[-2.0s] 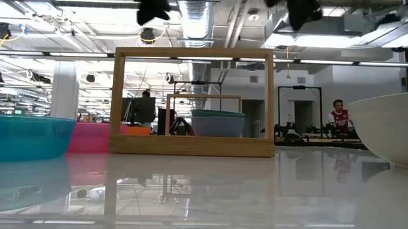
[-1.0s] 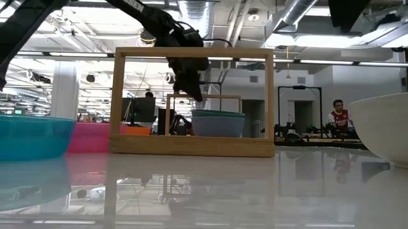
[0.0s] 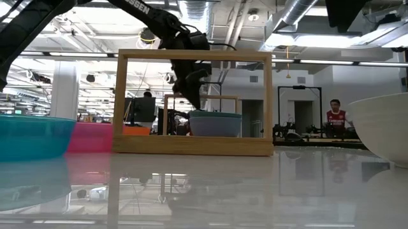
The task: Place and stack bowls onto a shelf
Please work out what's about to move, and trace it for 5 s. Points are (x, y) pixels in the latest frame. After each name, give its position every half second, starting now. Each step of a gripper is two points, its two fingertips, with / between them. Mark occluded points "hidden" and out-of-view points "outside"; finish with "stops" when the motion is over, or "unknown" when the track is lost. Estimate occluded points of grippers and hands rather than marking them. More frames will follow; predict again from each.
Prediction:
white bowl: (390, 130) (390, 130) (390, 130) (384, 124) (356, 94) (295, 77) (238, 77) (220, 92) (213, 101) (214, 107) (215, 114)
robot's left gripper: (199, 108)/(199, 108) (209, 40)/(209, 39) outside outside outside outside outside outside stops
robot's right gripper: (336, 32)/(344, 37) (358, 48)/(362, 52) (401, 100)/(397, 104) outside (383, 108)/(384, 108) (307, 75)/(307, 75) (248, 84)/(248, 84) (239, 99)/(239, 99) (234, 108)/(235, 108) (234, 108)/(238, 110) (233, 108)/(238, 110)

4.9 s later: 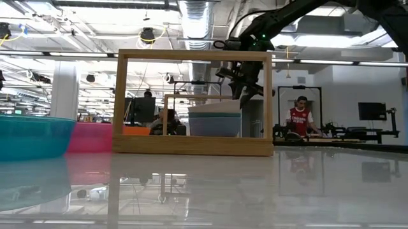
pale pink bowl: hidden hidden hidden hidden hidden hidden hidden hidden (405, 33) (347, 26) (260, 24)
robot's right gripper: (234, 108)/(238, 110) (230, 105)/(242, 110) (234, 81)/(241, 86) (239, 104)/(241, 105) (260, 79)/(261, 79) (385, 34)/(385, 46) outside outside outside (334, 48)/(334, 49) (267, 46)/(268, 46)

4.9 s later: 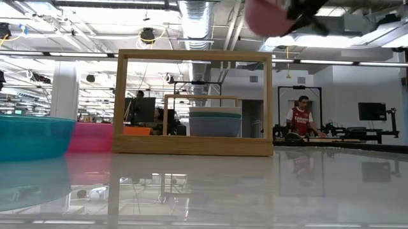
pale pink bowl: (269, 16) (222, 55) (216, 83) (218, 96) (219, 101) (219, 105) (219, 109) stops
robot's left gripper: outside outside outside outside outside outside outside outside outside (136, 76)/(142, 71) (124, 118)/(130, 116)
robot's right gripper: (277, 37)/(278, 37) (229, 73)/(230, 73) (227, 101)/(228, 102) (230, 104)/(233, 106) (228, 98)/(237, 105) (233, 94)/(243, 103) (240, 78)/(242, 80) (242, 100)/(243, 101) (244, 74)/(245, 76) (267, 14)/(268, 17) outside

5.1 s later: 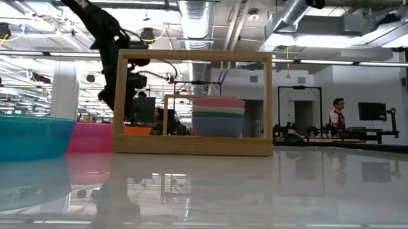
orange bowl: (132, 135) (132, 135) (139, 110) (147, 83) (154, 56) (163, 52) (173, 48) (181, 43) (182, 30) (203, 49) (225, 72)
robot's left gripper: (123, 121)/(129, 120) (118, 138)/(122, 137) (113, 133)/(113, 133) (129, 92)/(129, 92) (139, 58)/(139, 58) (152, 43)/(152, 43) (164, 44)/(164, 44) (166, 45)/(166, 45) (179, 38)/(187, 23) (164, 35)/(171, 18) (146, 21)/(154, 6)
robot's right gripper: outside/(282, 1) (278, 6)/(279, 9) (256, 24)/(258, 26) (195, 43)/(197, 45) (185, 37)/(190, 41) (182, 31)/(192, 40) (189, 38)/(196, 43) (196, 45)/(196, 45) (198, 40)/(199, 40) (243, 51)/(243, 51) (243, 81)/(243, 81)

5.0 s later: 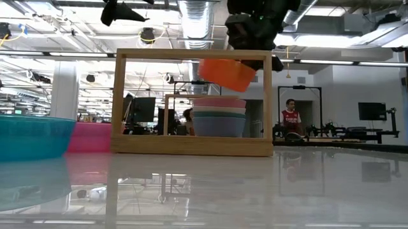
orange bowl: (227, 73) (225, 90) (224, 107) (222, 124) (223, 127) (223, 131) stops
robot's left gripper: (146, 21)/(154, 5) (144, 23)/(153, 8) (145, 26)/(155, 13) (146, 28)/(156, 14) (146, 28)/(156, 14) (146, 30)/(156, 17) (131, 48)/(141, 38) (86, 102)/(96, 98) (76, 122)/(84, 119) (87, 104)/(92, 101) (74, 40)/(77, 30)
robot's right gripper: (242, 81)/(242, 82) (245, 99)/(246, 99) (240, 113)/(240, 113) (245, 129)/(245, 129) (247, 132)/(247, 132) (246, 132)/(252, 134) (243, 100)/(254, 107) (245, 72)/(254, 80) (246, 74)/(255, 81) (237, 58)/(244, 67) (225, 8)/(226, 23)

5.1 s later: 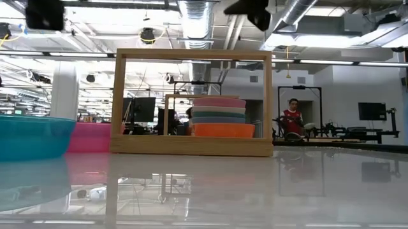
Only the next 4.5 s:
translucent hot pink bowl: (91, 137) (91, 137) (91, 137) (91, 137) (91, 137) (91, 137) (91, 137) (91, 137) (69, 136) (54, 132)
translucent turquoise bowl: (29, 137) (29, 137) (29, 137) (29, 137) (29, 137) (29, 137) (29, 137) (29, 137) (22, 137) (13, 137)
robot's left gripper: (55, 24)/(55, 14) outside outside (157, 133)/(157, 133) (96, 32)/(96, 32) (87, 79)/(87, 79) (66, 109)/(66, 109) (83, 110)/(83, 110) (53, 136)/(53, 136) (50, 122)/(50, 122)
robot's right gripper: (225, 0)/(226, 16) outside/(232, 0) outside outside (343, 19)/(341, 34) (333, 14)/(336, 30) (329, 8)/(333, 25) stops

